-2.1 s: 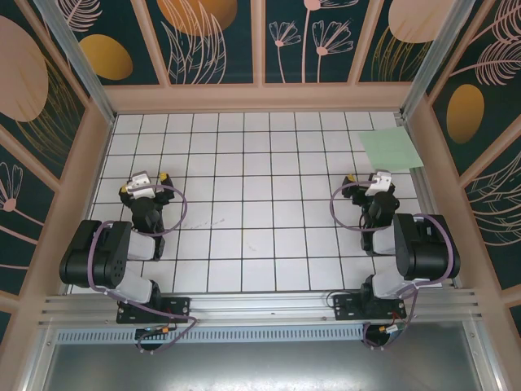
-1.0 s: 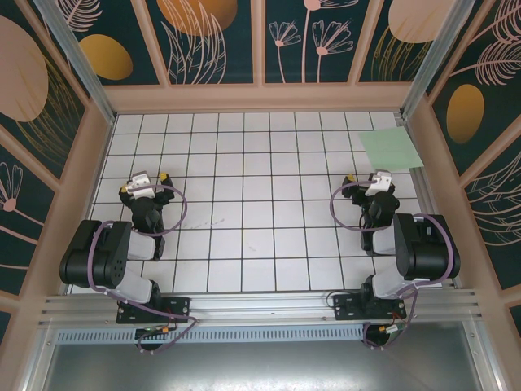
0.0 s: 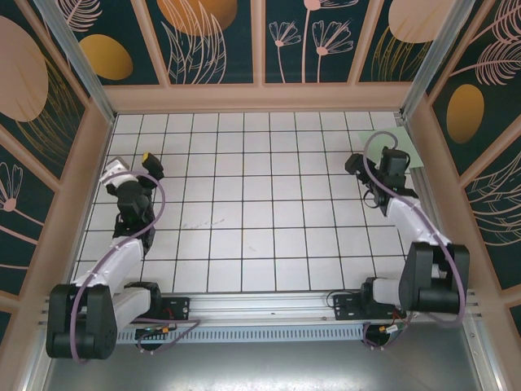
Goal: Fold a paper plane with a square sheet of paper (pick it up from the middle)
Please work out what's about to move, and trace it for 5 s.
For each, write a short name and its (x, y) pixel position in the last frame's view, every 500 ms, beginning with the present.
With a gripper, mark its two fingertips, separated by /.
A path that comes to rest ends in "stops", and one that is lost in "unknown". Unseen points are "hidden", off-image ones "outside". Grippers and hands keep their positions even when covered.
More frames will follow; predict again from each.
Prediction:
light green square paper: (391, 149) (391, 149) (365, 159) (340, 169) (314, 179) (299, 196) (283, 213) (280, 216) (277, 218) (275, 219) (273, 215)
robot's left gripper: (120, 172)/(145, 155) (153, 177)/(173, 164) (169, 182)/(188, 171) (176, 194)/(192, 183) (183, 201)/(197, 190) (195, 208)/(209, 198) (198, 207)/(212, 198) (201, 208)/(216, 199) stops
robot's right gripper: (353, 161)/(374, 176) (365, 152)/(381, 167) (365, 147)/(379, 162) (324, 167)/(337, 182) (299, 169)/(315, 182) (317, 170)/(332, 179) (295, 202)/(309, 217) (267, 194)/(286, 199) (264, 211)/(282, 215) (262, 202)/(279, 211) (256, 207)/(275, 206)

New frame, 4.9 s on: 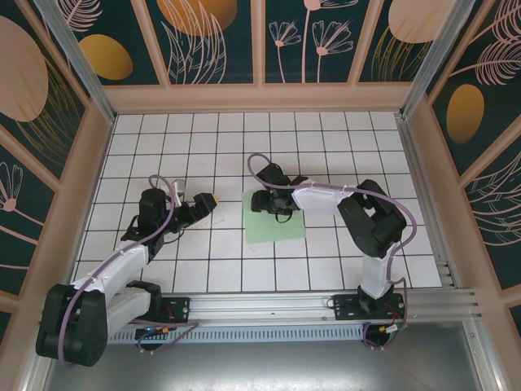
light green square paper: (274, 215) (273, 213) (273, 212) (273, 210) (273, 210) (273, 210) (272, 210) (271, 210) (267, 203) (262, 198) (267, 207)
robot's left gripper: (202, 210)/(217, 200) (204, 210)/(218, 201) (205, 210)/(220, 200) (205, 210)/(220, 200) (219, 210)/(236, 202) (217, 211)/(235, 203) (217, 211)/(235, 203) (217, 212)/(235, 204) (217, 210)/(235, 203) (215, 208)/(233, 200) (219, 211)/(236, 204)
robot's right gripper: (258, 206)/(276, 208) (257, 201)/(277, 202) (265, 195)/(281, 204) (261, 191)/(283, 199) (260, 201)/(287, 205) (260, 209)/(287, 210) (261, 209)/(286, 210) (262, 209)/(284, 210) (264, 207)/(273, 207) (263, 189)/(270, 193) (269, 205)/(280, 211)

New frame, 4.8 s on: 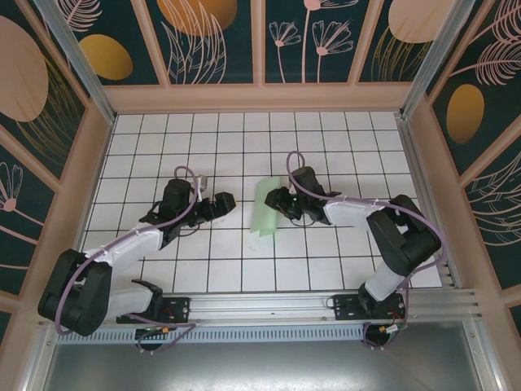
light green square paper: (265, 206) (270, 209) (275, 212) (275, 212) (269, 210) stops
robot's left gripper: (217, 209)/(235, 202) (223, 211)/(240, 203) (232, 210)/(250, 204) (233, 209)/(251, 203) (233, 209)/(251, 203) (228, 206)/(247, 199) (217, 200)/(237, 191) (214, 202)/(235, 193) stops
robot's right gripper: (267, 201)/(275, 207) (272, 207)/(287, 214) (281, 210)/(295, 217) (280, 211)/(290, 215) (271, 207)/(281, 210) (272, 207)/(284, 211) stops

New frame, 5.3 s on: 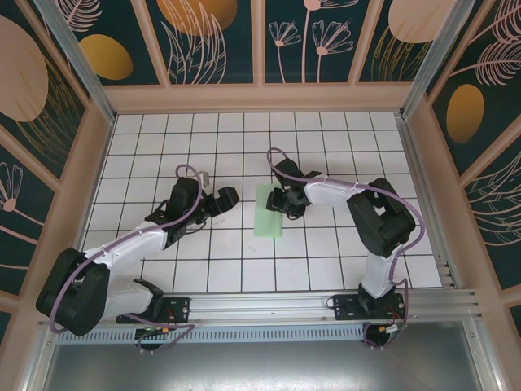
robot's left gripper: (218, 204)/(236, 195) (222, 207)/(239, 199) (225, 210)/(240, 203) (237, 204)/(243, 201) (257, 200)/(258, 200) (260, 208)/(261, 208) stops
robot's right gripper: (272, 208)/(285, 212) (272, 208)/(286, 212) (272, 209)/(286, 212) (272, 209)/(286, 212) (273, 209)/(286, 212) (273, 210)/(286, 212) (271, 208)/(285, 211) (279, 200)/(282, 201) (272, 206)/(272, 206) (277, 214)/(278, 214) (276, 212)/(276, 213)

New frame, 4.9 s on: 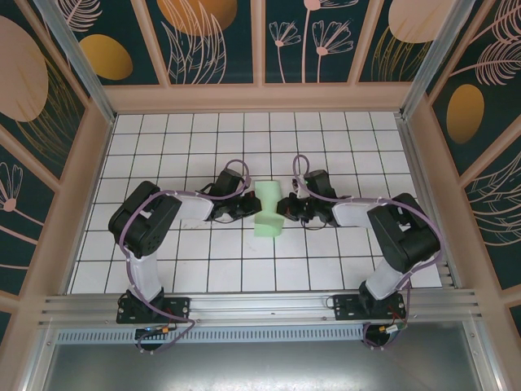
robot's right gripper: (276, 210)/(276, 211) (278, 222)/(278, 222) (274, 223)/(274, 224) (275, 229)/(276, 229) (275, 235)/(277, 236) (277, 206)/(278, 207) (278, 209)/(280, 210) (277, 202)/(279, 202) (278, 201)/(279, 202) (279, 192)/(281, 193) (279, 193)/(281, 194)

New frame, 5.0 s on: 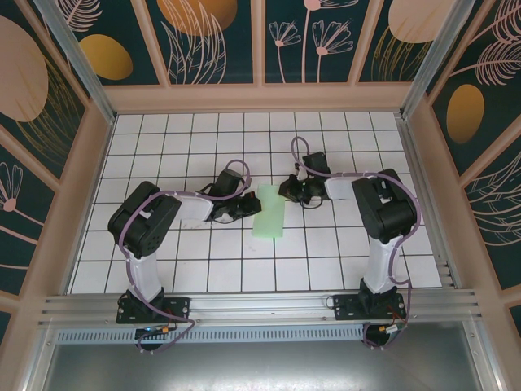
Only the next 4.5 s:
robot's right gripper: (279, 193)/(281, 194) (278, 180)/(280, 181) (280, 186)/(281, 187) (280, 183)/(282, 184) (283, 184)/(284, 185) (280, 170)/(282, 172) (276, 212)/(278, 213) (271, 206)/(273, 207) (267, 208)/(269, 209) (266, 216)/(269, 217)

